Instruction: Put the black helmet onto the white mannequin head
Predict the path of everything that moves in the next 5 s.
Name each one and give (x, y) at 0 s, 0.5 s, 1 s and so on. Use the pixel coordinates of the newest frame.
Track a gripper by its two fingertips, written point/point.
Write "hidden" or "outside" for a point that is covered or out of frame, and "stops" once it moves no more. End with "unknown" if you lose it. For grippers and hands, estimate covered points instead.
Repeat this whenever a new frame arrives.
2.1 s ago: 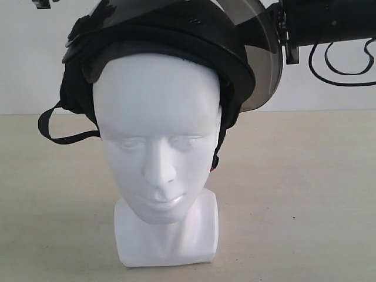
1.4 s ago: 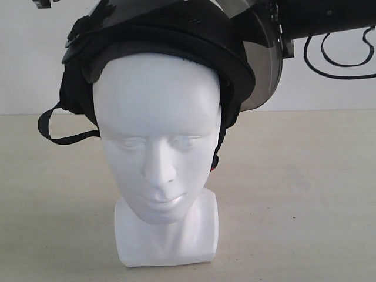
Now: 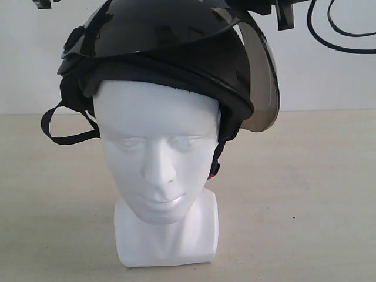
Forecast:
black helmet with tinted visor: (164, 63) (163, 65) (163, 71) (163, 76) (163, 78) (163, 78) (164, 85) (165, 88) (169, 88) (170, 88) (167, 89)
left gripper: outside outside outside outside outside outside outside outside outside (73, 49)/(70, 62) (41, 49)/(34, 61)
right gripper: (207, 0)/(209, 6) (185, 0)/(187, 4) (167, 0)/(168, 4) (148, 0)/(149, 5) (193, 1)/(195, 9) (199, 4)/(204, 15) (205, 23)/(210, 35) (207, 25)/(211, 38) (240, 11)/(243, 21) (268, 1)/(276, 9) (276, 1)/(301, 11)

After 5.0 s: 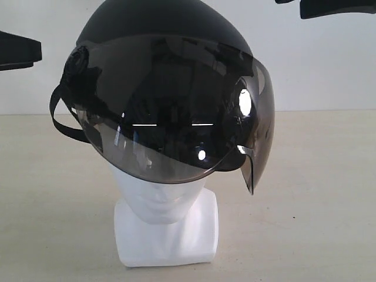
black helmet with tinted visor: (167, 89) (167, 89) (167, 89) (167, 89) (166, 88) (166, 87) (165, 86) (163, 85) (161, 82) stops
left gripper: (41, 49)/(34, 61) (42, 92)/(38, 94) (57, 103)/(38, 90) (66, 108)/(46, 91) (67, 110)/(53, 98) (68, 111)/(61, 104) (62, 123)/(60, 118) (65, 133)/(62, 126) (70, 144)/(67, 137) (74, 150)/(71, 144) (77, 155)/(74, 149)
right gripper: (276, 1)/(301, 11) (278, 2)/(303, 14) (278, 3)/(304, 15) (279, 2)/(304, 14) (279, 3)/(305, 15) (279, 3)/(305, 15) (287, 6)/(313, 18) (287, 6)/(313, 18) (286, 7)/(313, 18) stops

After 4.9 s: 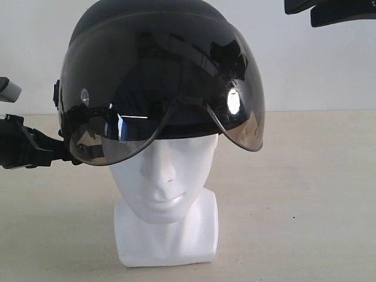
black helmet with tinted visor: (160, 81) (160, 81) (160, 81) (160, 81) (159, 81) (158, 82) (160, 84) (157, 83) (155, 83) (155, 89) (156, 97)
left gripper: (76, 154)/(73, 148) (81, 145)/(77, 138) (83, 126)/(80, 120) outside outside (65, 29)/(65, 42) (68, 41)/(68, 55) (64, 13)/(65, 25) (75, 15)/(75, 29) (80, 29)/(80, 43) (82, 43)/(82, 56)
right gripper: (285, 8)/(311, 19) (285, 10)/(311, 23) (276, 19)/(292, 31) (257, 29)/(258, 41) (244, 25)/(246, 37) (232, 20)/(233, 33) (207, 41)/(210, 55) (219, 26)/(222, 38) (222, 22)/(225, 34) (204, 32)/(207, 45) (182, 45)/(184, 58)

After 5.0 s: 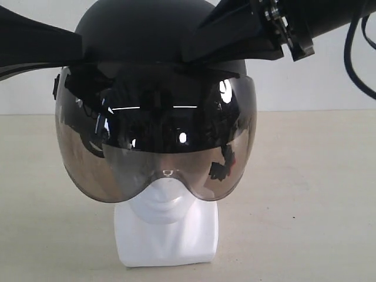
black helmet with tinted visor: (156, 97) (156, 104) (156, 109) (158, 109) (156, 109) (156, 110) (155, 110) (152, 110) (148, 110) (146, 110) (153, 108)
left gripper: (82, 43)/(82, 56) (83, 48)/(83, 62) (84, 56)/(84, 70) (84, 68)/(84, 83) (82, 65)/(82, 80) outside (55, 7)/(56, 19) (57, 16)/(58, 27) (60, 26)/(60, 38) (62, 39)/(62, 51) (62, 59)/(62, 71)
right gripper: (182, 45)/(184, 58) (181, 75)/(186, 90) (184, 109)/(191, 125) (198, 134)/(206, 149) (218, 94)/(223, 108) (281, 82)/(283, 92) (250, 123)/(251, 134) (244, 122)/(245, 133) (244, 110)/(246, 121) (244, 94)/(246, 105) (244, 64)/(246, 75)

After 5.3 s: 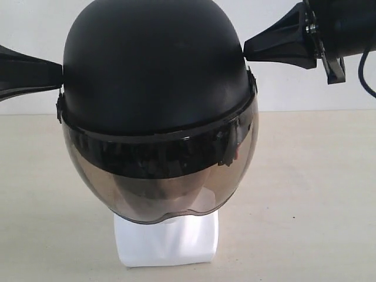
black helmet with tinted visor: (157, 107) (155, 108) (153, 109) (153, 109) (153, 109) (151, 109) (147, 109) (150, 109) (153, 109) stops
left gripper: (62, 70)/(62, 82) (51, 50)/(51, 61) (42, 25)/(43, 36) (39, 7)/(39, 18) (39, 7)/(39, 18) (39, 7)/(39, 18) (39, 7)/(39, 18) (39, 7)/(39, 18) (39, 7)/(39, 18) (34, 8)/(35, 19) (29, 25)/(30, 38)
right gripper: (244, 45)/(246, 56) (236, 46)/(239, 58) (238, 39)/(241, 53) (250, 38)/(252, 52) (247, 52)/(249, 65) (239, 59)/(242, 73) (243, 80)/(245, 93) (244, 75)/(246, 88) (245, 64)/(247, 78) (279, 40)/(280, 55) (330, 15)/(330, 32)

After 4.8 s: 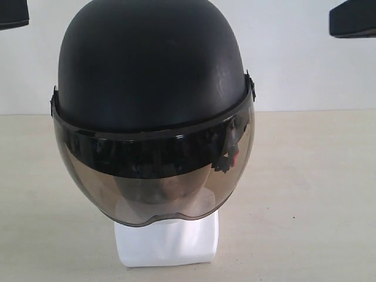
left gripper: (28, 8)/(29, 21) (30, 50)/(32, 65) (32, 91)/(34, 109) (34, 116)/(36, 135) outside outside outside outside outside outside outside

